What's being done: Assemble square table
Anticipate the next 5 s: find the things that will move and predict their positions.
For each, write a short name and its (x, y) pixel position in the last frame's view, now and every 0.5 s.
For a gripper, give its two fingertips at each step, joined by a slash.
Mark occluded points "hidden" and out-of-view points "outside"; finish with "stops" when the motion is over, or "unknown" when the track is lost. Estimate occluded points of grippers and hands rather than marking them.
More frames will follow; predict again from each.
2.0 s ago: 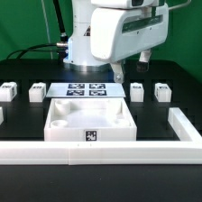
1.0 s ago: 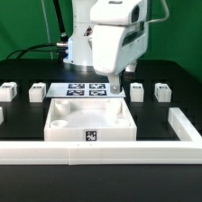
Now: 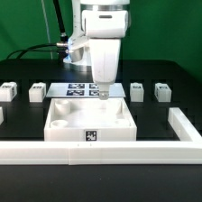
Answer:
white square tabletop: (90, 120) (90, 120) (90, 120) (90, 120) (90, 120) (91, 121) (99, 122) (120, 125) (130, 127) (138, 129) (140, 129)
gripper: (103, 97)/(102, 86) (98, 99)/(98, 87) (98, 105)/(94, 93) (95, 113)/(93, 100) (94, 109)/(93, 104) (94, 107)/(94, 106) (102, 108)/(102, 107) (122, 111)/(121, 110) (137, 115)/(137, 114) (138, 119)/(134, 110) (138, 121)/(133, 108)

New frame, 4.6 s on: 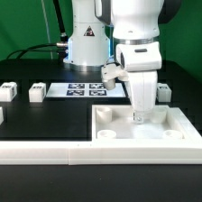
gripper: (138, 119)/(134, 110) (138, 121)/(133, 108) (137, 98)/(140, 90) (134, 96)/(140, 88) (125, 90)/(147, 85) (127, 89)/(154, 85) (156, 85)/(184, 82) (162, 85)/(189, 82) (156, 86)/(182, 84) (151, 83)/(177, 82) (151, 83)/(176, 82)

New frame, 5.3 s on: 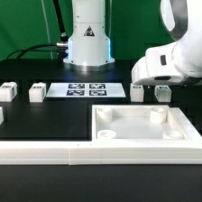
white table leg with tags: (163, 92) (163, 92) (163, 92) (162, 92) (164, 83) (168, 76) (173, 72) (180, 72) (184, 72) (184, 73) (181, 79)
gripper: (154, 87)/(179, 86) (151, 89)/(176, 89) (155, 89)/(171, 90) (157, 89)/(168, 90) (161, 77)/(172, 77) (163, 73)/(175, 73) (167, 66)/(180, 66) (172, 66)/(186, 65) (175, 65)/(189, 63) (175, 65)/(189, 63) (167, 76)/(183, 75)

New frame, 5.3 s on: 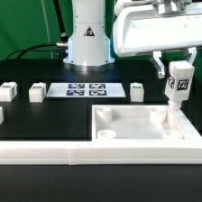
white table leg with tags: (179, 85) (177, 92) (177, 100) (177, 108) (176, 113) (174, 116) stops
gripper: (168, 77)/(183, 75) (166, 84)/(182, 82) (165, 97)/(181, 95) (165, 99)/(181, 97) (164, 105)/(180, 104) (162, 107)/(177, 106) (152, 108)/(186, 105) (152, 102)/(187, 99) (153, 100)/(188, 96) (156, 102)/(191, 96) (155, 104)/(190, 96)

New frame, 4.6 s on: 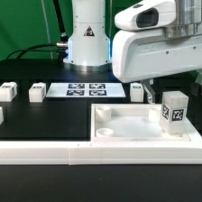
gripper: (158, 102)/(193, 94) (155, 104)/(190, 96) (155, 107)/(191, 99) (165, 105)/(181, 102) (164, 105)/(182, 103) (166, 103)/(184, 105) (171, 102)/(186, 106) (167, 100)/(192, 108) (163, 101)/(200, 107) (162, 105)/(200, 104) (160, 108)/(192, 100)

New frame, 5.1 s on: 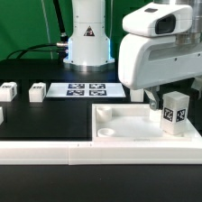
gripper: (160, 108)/(189, 100) (161, 109)/(184, 99) (167, 106)/(180, 102) (165, 105)/(183, 104) (167, 104)/(185, 106) (171, 103)/(185, 107) (170, 102)/(187, 108) (161, 101)/(199, 107) (159, 104)/(199, 105) (161, 107)/(195, 102) (170, 106)/(184, 104)

